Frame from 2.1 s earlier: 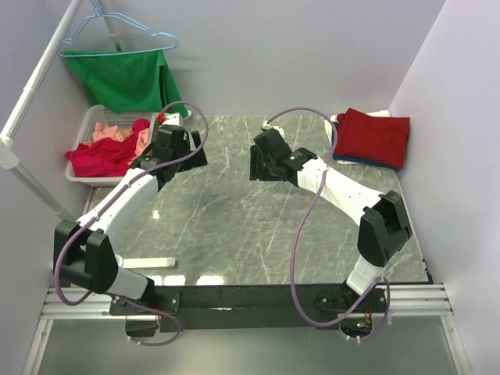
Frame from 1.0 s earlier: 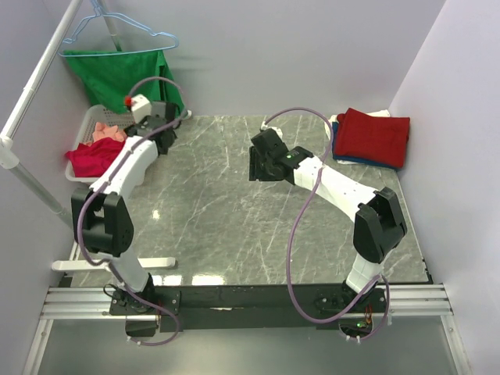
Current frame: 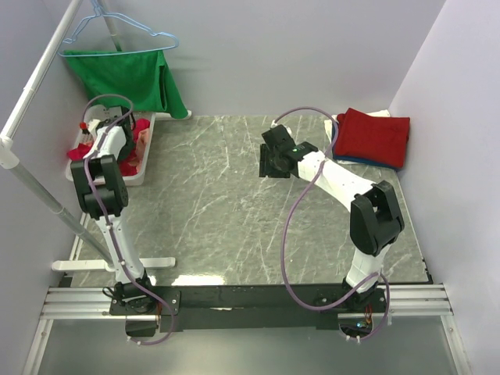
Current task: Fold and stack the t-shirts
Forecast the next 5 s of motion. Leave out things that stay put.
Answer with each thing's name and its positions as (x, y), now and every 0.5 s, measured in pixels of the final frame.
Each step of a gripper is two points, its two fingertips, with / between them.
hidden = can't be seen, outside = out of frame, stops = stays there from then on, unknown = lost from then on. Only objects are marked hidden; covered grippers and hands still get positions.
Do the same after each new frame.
bright red t-shirt: (106, 153) (106, 153) (106, 153) (106, 153) (106, 153) (107, 153) (108, 151) (135, 149) (210, 150) (259, 161) (243, 196)
robot's left gripper: (113, 169)/(123, 156) (118, 167)/(118, 167) (140, 123)/(140, 123) (122, 139)/(132, 130) (105, 164)/(113, 154) (98, 172)/(110, 159) (105, 169)/(105, 169) (144, 140)/(144, 140) (201, 107)/(201, 107) (211, 106)/(225, 104) (190, 154)/(211, 148)
robot's right gripper: (263, 174)/(275, 175) (264, 175)/(276, 175) (263, 174)/(274, 175) (263, 178)/(274, 179) (264, 181)/(275, 182) (263, 183)/(274, 184) (262, 180)/(272, 181) (271, 175)/(281, 176) (305, 151)/(315, 155) (314, 155)/(325, 161) (308, 169)/(319, 174)

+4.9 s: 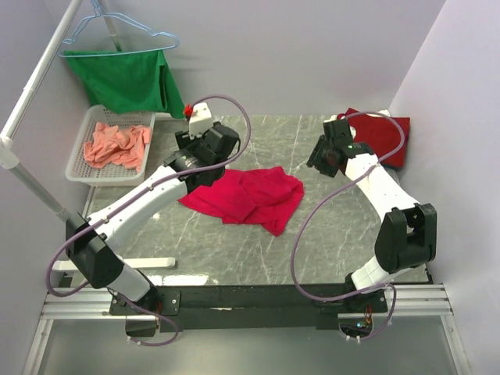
bright red t-shirt: (243, 196) (243, 196) (243, 196) (243, 196) (243, 196) (241, 195) (235, 192) (229, 191) (226, 189) (228, 171) (228, 143)
robot's left gripper: (191, 149)/(212, 143) (217, 190)/(239, 188) (232, 212)/(252, 213) (235, 218)/(251, 219) (236, 206)/(236, 206) (207, 181)/(207, 181) (163, 146)/(163, 146) (122, 132)/(122, 132) (118, 134)/(118, 134) (105, 121)/(105, 121) (71, 87)/(71, 87)
robot's right gripper: (310, 165)/(321, 171) (289, 184)/(300, 187) (285, 190)/(297, 193) (286, 189)/(297, 193) (286, 188)/(297, 191) (287, 188)/(297, 191) (286, 188)/(297, 192) (284, 188)/(295, 191) (291, 188)/(291, 188) (331, 156)/(331, 156) (358, 133)/(358, 133)

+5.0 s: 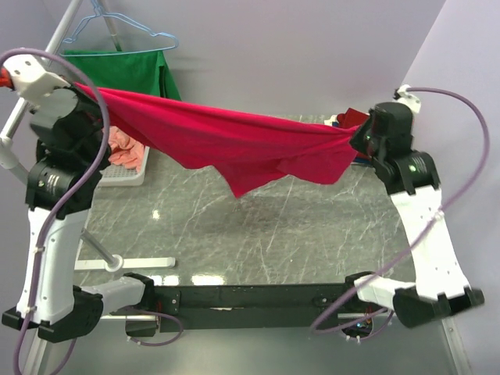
bright red t-shirt: (230, 142) (226, 167) (250, 205) (252, 204) (254, 197) stops
robot's left gripper: (74, 88)/(74, 88) (6, 86)/(6, 86) (165, 134)/(165, 134) (159, 145)/(159, 145) (151, 152)/(173, 141) (156, 190)/(175, 180) (166, 210)/(180, 202) (173, 207)/(174, 206) (159, 184)/(159, 184) (150, 173)/(150, 173) (149, 175)/(149, 175)
robot's right gripper: (357, 132)/(357, 132) (350, 156)/(350, 156) (322, 171)/(322, 171) (323, 158)/(323, 158) (330, 156)/(330, 156) (324, 150)/(332, 156) (318, 161)/(326, 167) (319, 165)/(327, 171) (325, 173)/(334, 180) (327, 211)/(339, 220) (328, 207)/(340, 216)

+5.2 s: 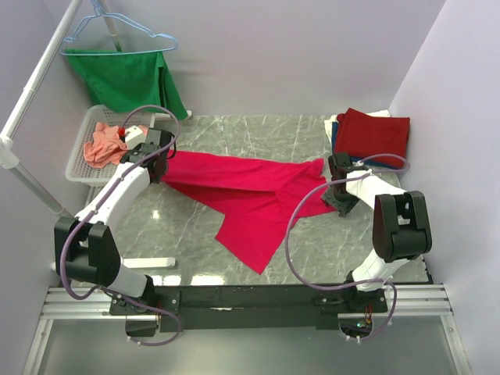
bright red t-shirt: (252, 197) (252, 197) (252, 197) (251, 197) (258, 186) (250, 175) (235, 196) (244, 196) (260, 147) (264, 151) (262, 197)
robot's left gripper: (147, 175)/(147, 175) (147, 176)/(147, 176) (146, 177)/(146, 177) (146, 174)/(146, 174) (139, 129)/(139, 129) (105, 98)/(105, 98) (33, 121)/(33, 121) (129, 86)/(129, 86) (133, 83)/(133, 83) (85, 107)/(85, 107) (117, 86)/(117, 86)
robot's right gripper: (329, 205)/(341, 214) (330, 203)/(340, 211) (333, 204)/(333, 204) (334, 196)/(334, 196) (370, 117)/(370, 117) (431, 110)/(431, 110) (479, 144)/(479, 144) (388, 79)/(388, 79) (398, 68)/(398, 68) (459, 113)/(459, 113) (435, 72)/(435, 72)

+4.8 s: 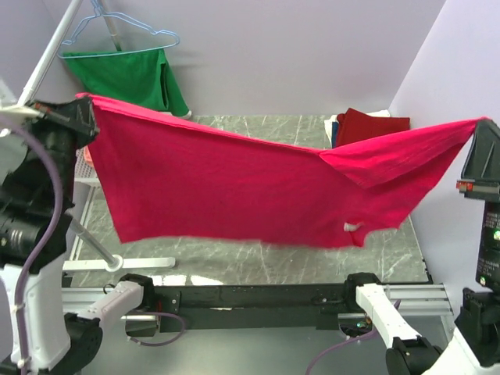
bright red t-shirt: (262, 184) (260, 203) (252, 197) (252, 191) (252, 191) (252, 191) (252, 191) (251, 193) (251, 199) (253, 202) (253, 202)
robot's left gripper: (88, 94)/(88, 94) (156, 122)/(156, 122) (183, 136)/(183, 136) (168, 136)/(181, 127) (166, 128)/(183, 118) (171, 178)/(189, 168) (169, 206)/(188, 196) (167, 218)/(185, 207) (158, 234)/(177, 223) (156, 238)/(177, 227) (158, 208)/(178, 195)
robot's right gripper: (485, 110)/(485, 110) (355, 92)/(355, 92) (318, 106)/(318, 106) (318, 104)/(324, 112) (317, 112)/(323, 119) (296, 171)/(306, 176) (298, 200)/(308, 203) (298, 207)/(307, 210) (305, 223)/(314, 226) (308, 226)/(317, 229) (301, 173)/(310, 177)

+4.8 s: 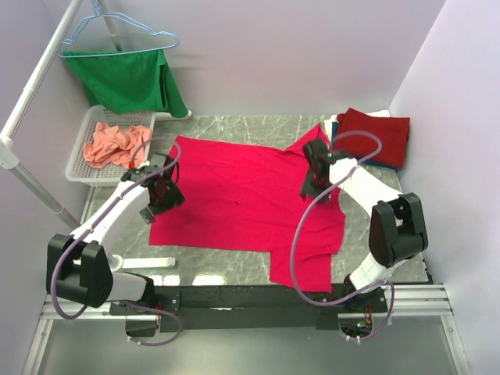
robot's left gripper: (156, 219)/(177, 206) (163, 199)/(184, 188) (164, 186)/(185, 176) (163, 186)/(184, 176) (161, 185)/(181, 176) (160, 185)/(180, 175) (160, 184)/(181, 174) (162, 184)/(183, 175) stops
robot's right gripper: (306, 199)/(316, 203) (299, 166)/(307, 170) (305, 146)/(312, 151) (305, 152)/(312, 156) (306, 157)/(306, 157) (304, 149)/(304, 149) (291, 125)/(293, 128) (294, 127)/(297, 129) (297, 125)/(300, 128) (293, 134)/(297, 138) (292, 132)/(292, 132)

